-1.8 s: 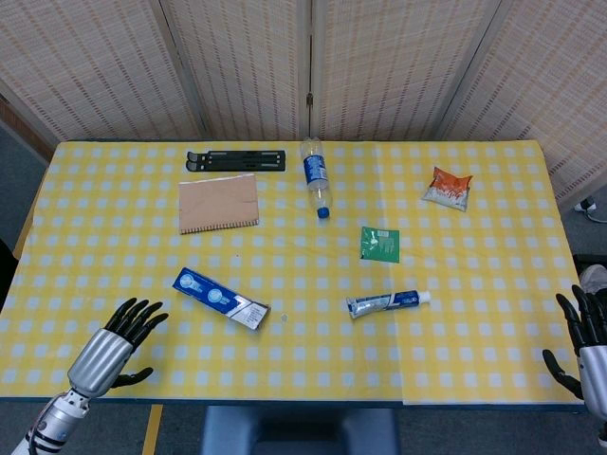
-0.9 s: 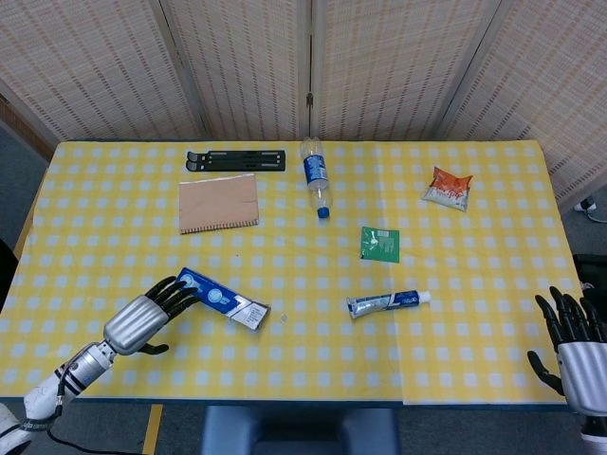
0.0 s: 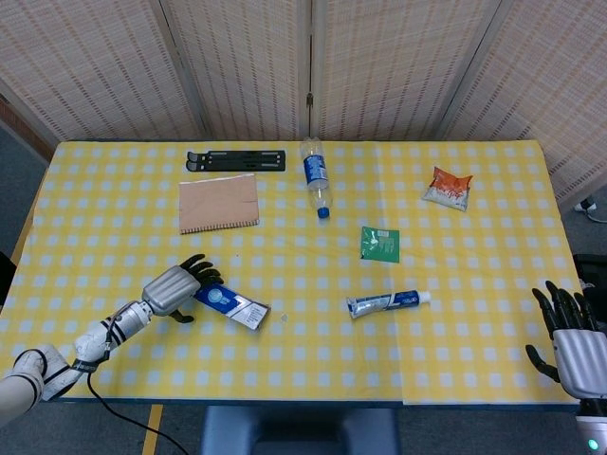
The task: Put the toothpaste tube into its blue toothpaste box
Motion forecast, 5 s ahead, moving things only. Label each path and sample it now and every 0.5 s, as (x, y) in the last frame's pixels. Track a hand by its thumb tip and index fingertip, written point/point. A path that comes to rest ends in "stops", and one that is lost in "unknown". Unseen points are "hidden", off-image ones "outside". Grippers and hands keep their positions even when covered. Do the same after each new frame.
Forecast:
blue toothpaste box: (221, 299) (218, 303) (213, 307) (205, 309) (198, 306) (200, 306) (201, 305) (197, 302) (189, 299) (183, 292) (182, 297)
toothpaste tube: (387, 302) (387, 302) (387, 302) (387, 302) (387, 302) (387, 302) (387, 302) (386, 303) (383, 303) (378, 292) (363, 284)
left robot hand: (193, 319)/(223, 282) (193, 317)/(214, 286) (192, 318)/(206, 290) (186, 322)/(199, 292) (180, 320)/(191, 290) (182, 320)/(193, 290) (182, 319)/(193, 288) (179, 318)/(189, 286) (172, 315)/(182, 284) (168, 310)/(175, 278) (171, 316)/(177, 281)
right robot hand: (528, 346)/(534, 289) (527, 347)/(532, 290) (523, 345)/(525, 288) (507, 333)/(497, 279) (465, 317)/(441, 273) (421, 320)/(401, 284) (386, 321)/(370, 293) (369, 317)/(356, 295) (361, 314)/(349, 296) (369, 300)/(359, 282) (366, 291)/(361, 267)

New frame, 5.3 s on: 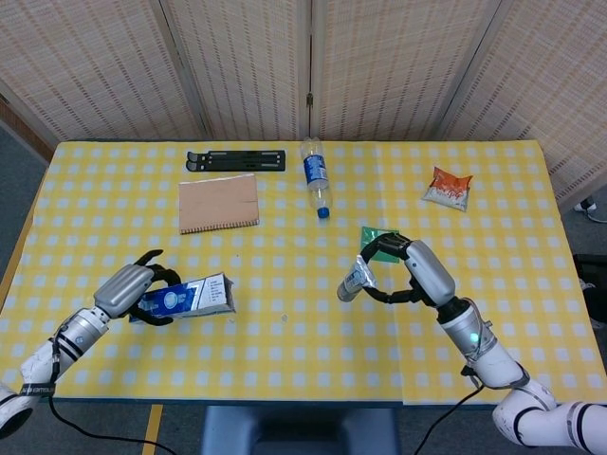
blue toothpaste box: (181, 300) (205, 309) (235, 320) (243, 316) (244, 313) (248, 316) (254, 318) (254, 315) (256, 319) (260, 323) (242, 298)
toothpaste tube: (355, 281) (336, 273) (321, 270) (318, 274) (317, 275) (315, 274) (308, 277) (301, 284) (306, 322) (319, 352) (322, 342)
left robot hand: (173, 319)/(178, 283) (197, 331)/(202, 292) (226, 344)/(233, 301) (234, 340)/(242, 297) (235, 338)/(243, 294) (240, 341)/(248, 298) (246, 345)/(254, 300) (247, 343)/(253, 295) (241, 338)/(250, 297) (237, 332)/(248, 298) (226, 315)/(238, 283)
right robot hand: (364, 286)/(362, 259) (353, 275)/(352, 243) (343, 269)/(338, 237) (341, 271)/(335, 239) (338, 271)/(336, 237) (334, 270)/(336, 234) (327, 271)/(329, 235) (320, 280)/(317, 228) (320, 285)/(317, 210) (335, 278)/(336, 198) (358, 270)/(362, 194)

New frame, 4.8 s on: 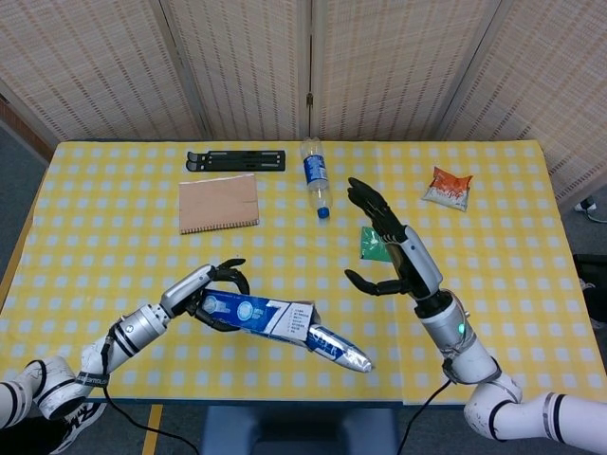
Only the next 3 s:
blue toothpaste box: (258, 317) (223, 277) (198, 247) (210, 266) (213, 300) (207, 305) (208, 306)
left robot hand: (237, 328)/(246, 293) (213, 300)/(229, 272) (195, 279)/(217, 258) (204, 293)/(220, 270) (200, 315)/(202, 284) (193, 318)/(198, 285) (185, 311)/(195, 260)
right robot hand: (346, 272)/(349, 195) (373, 267)/(377, 192) (395, 263)/(401, 188) (408, 263)/(415, 187) (431, 262)/(440, 186) (428, 263)/(438, 189) (427, 268)/(443, 193)

